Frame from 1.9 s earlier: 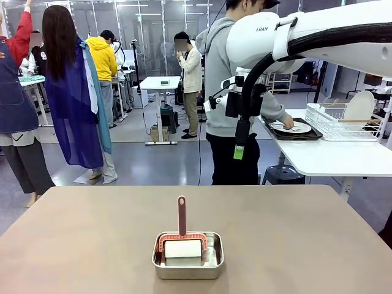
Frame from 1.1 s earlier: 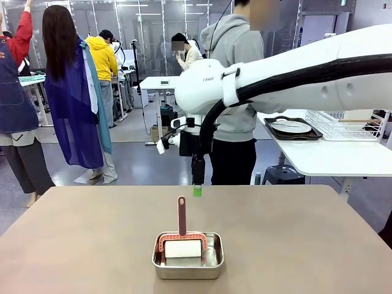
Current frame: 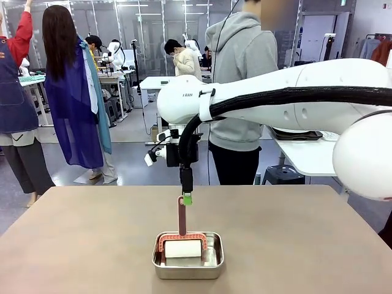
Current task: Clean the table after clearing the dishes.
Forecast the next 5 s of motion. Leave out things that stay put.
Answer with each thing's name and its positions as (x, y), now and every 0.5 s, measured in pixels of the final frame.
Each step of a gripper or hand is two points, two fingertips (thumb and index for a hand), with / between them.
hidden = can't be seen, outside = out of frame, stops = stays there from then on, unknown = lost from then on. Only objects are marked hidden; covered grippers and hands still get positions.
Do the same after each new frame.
pink lint roller: (183, 238) (183, 238) (183, 238) (183, 238) (182, 232) (207, 216) (238, 208) (244, 206) (242, 211) (239, 222) (249, 227)
metal cutlery: hidden hidden hidden hidden hidden (285, 125) (287, 115) (289, 98) (290, 93) hidden hidden
human hand on the left: outside outside outside outside outside (277, 125)/(282, 127) (284, 115)/(286, 119) (285, 98)/(285, 105) (286, 94)/(286, 99) stops
robot's right gripper: (186, 196)/(187, 205) (183, 203)/(183, 210) (182, 213)/(182, 219) (182, 217)/(182, 220) (182, 216)/(182, 217) (208, 192)/(205, 193) (256, 196)/(251, 193) (259, 193)/(254, 190) (258, 197)/(253, 194) (252, 216)/(247, 212) (259, 218)/(254, 214)

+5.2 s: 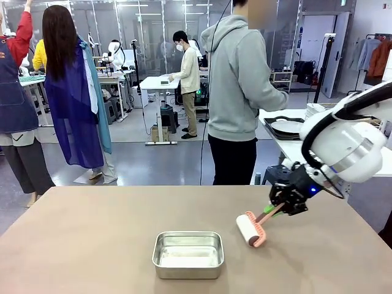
pink lint roller: (257, 225) (300, 222) (338, 221) (345, 206) (352, 192) (356, 184) (355, 185) (335, 178) (275, 169) (210, 205) (198, 224)
white plate: (291, 127) (291, 127) (291, 127) hidden hidden hidden hidden hidden hidden hidden (350, 107)
metal cutlery: hidden (322, 96) (317, 113) hidden hidden hidden hidden hidden hidden hidden hidden
dark gray cleaning mitt: hidden (266, 99) hidden hidden hidden (292, 116) (295, 115) (298, 113) (299, 111) hidden hidden
human hand on the left: (287, 96)/(288, 100) (325, 89)/(324, 96) (320, 108)/(318, 114) (311, 111)/(314, 117) (302, 115)/(309, 120) (295, 114)/(306, 119) (296, 111)/(308, 116) (300, 110)/(313, 114) (300, 107)/(313, 111) outside (355, 105)/(360, 106)
robot's right gripper: (271, 216)/(266, 213) (316, 210)/(310, 207) (351, 206)/(345, 204) (370, 196)/(363, 195) (373, 163)/(366, 163) (370, 170)/(364, 170) (370, 170)/(364, 169) (369, 168)/(362, 168) (285, 151)/(280, 154) (193, 192)/(191, 197) (199, 204)/(199, 208)

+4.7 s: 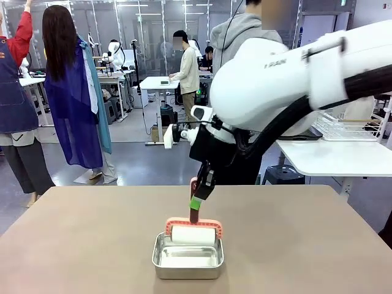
pink lint roller: (194, 223) (200, 225) (199, 227) (194, 230) (185, 231) (185, 234) (185, 236) stops
human hand on the left: outside (355, 105)/(360, 106) (336, 117)/(338, 115) (263, 148)/(256, 149) outside outside outside outside (158, 167)/(156, 172) (161, 167)/(160, 173) (165, 175)/(165, 179)
human hand on the right: outside outside outside outside outside outside outside outside (228, 163)/(229, 167) (229, 172)/(231, 177) (238, 181)/(241, 186)
robot's right gripper: (195, 203)/(194, 207) (199, 205)/(198, 209) (197, 208)/(197, 213) (193, 208)/(192, 213) (184, 213)/(183, 217) (185, 218)/(184, 222) (187, 210)/(184, 222) stops

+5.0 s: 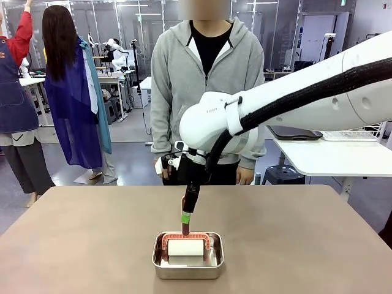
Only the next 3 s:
human hand on the left: (165, 175)/(165, 179) (159, 179)/(156, 184) stops
human hand on the right: (238, 181)/(241, 186) (227, 181)/(230, 185) (224, 181)/(227, 185) stops
robot's right gripper: (187, 208)/(184, 221) (223, 174)/(219, 169) (294, 174)/(298, 155) outside outside stops

